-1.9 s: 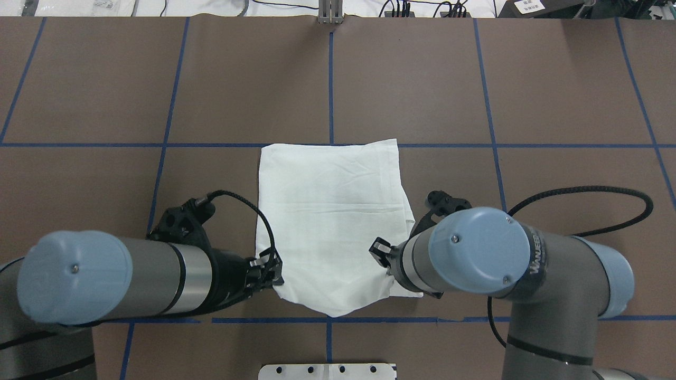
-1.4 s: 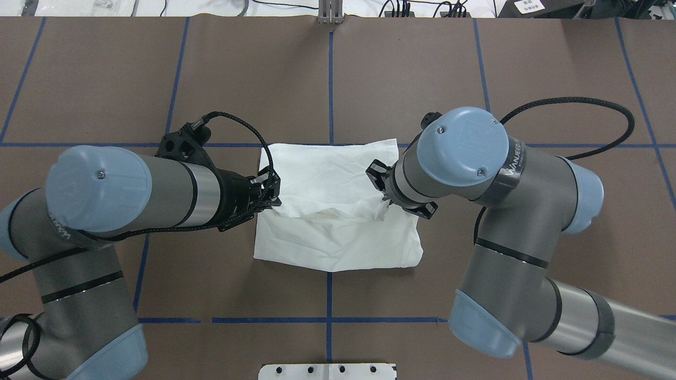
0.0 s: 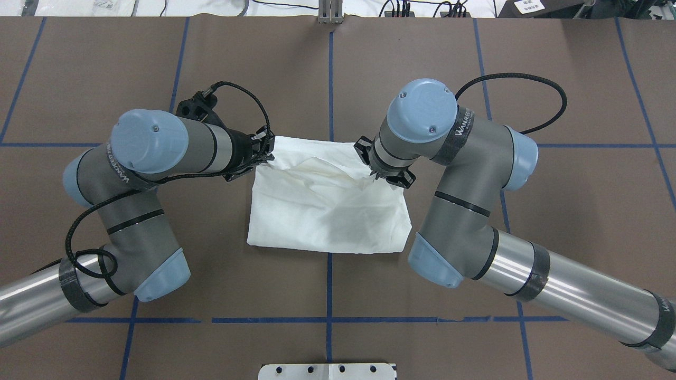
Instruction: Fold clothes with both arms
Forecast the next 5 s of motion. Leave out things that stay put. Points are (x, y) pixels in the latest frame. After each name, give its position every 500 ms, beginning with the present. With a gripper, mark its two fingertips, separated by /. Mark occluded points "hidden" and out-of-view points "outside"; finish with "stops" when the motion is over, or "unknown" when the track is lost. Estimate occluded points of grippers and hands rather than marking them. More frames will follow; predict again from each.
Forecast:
robot's left gripper: (269, 158)/(270, 156) (270, 157)/(271, 156) (269, 160)/(276, 153) (251, 167)/(280, 140) (211, 145)/(243, 120) (164, 122)/(199, 103) (155, 115)/(190, 96) stops
robot's right gripper: (375, 173)/(377, 175) (377, 172)/(379, 173) (370, 164)/(380, 173) (364, 144)/(395, 171) (362, 151)/(400, 168) (365, 150)/(404, 157) (368, 143)/(401, 160) (363, 143)/(391, 158) (368, 151)/(382, 158) (374, 157)/(376, 158) (392, 157)/(393, 158)

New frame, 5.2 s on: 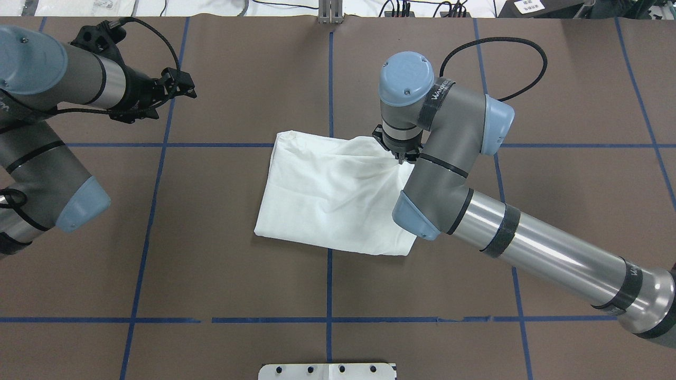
robot's left gripper: (159, 113)/(193, 94) (159, 111)/(194, 92) (133, 92)/(170, 76) (10, 51)/(55, 50) outside outside outside outside outside outside outside
robot's right gripper: (400, 160)/(402, 161) (404, 136)/(425, 146) (460, 78)/(499, 89) (573, 48)/(618, 48) (673, 56)/outside outside outside outside outside outside outside

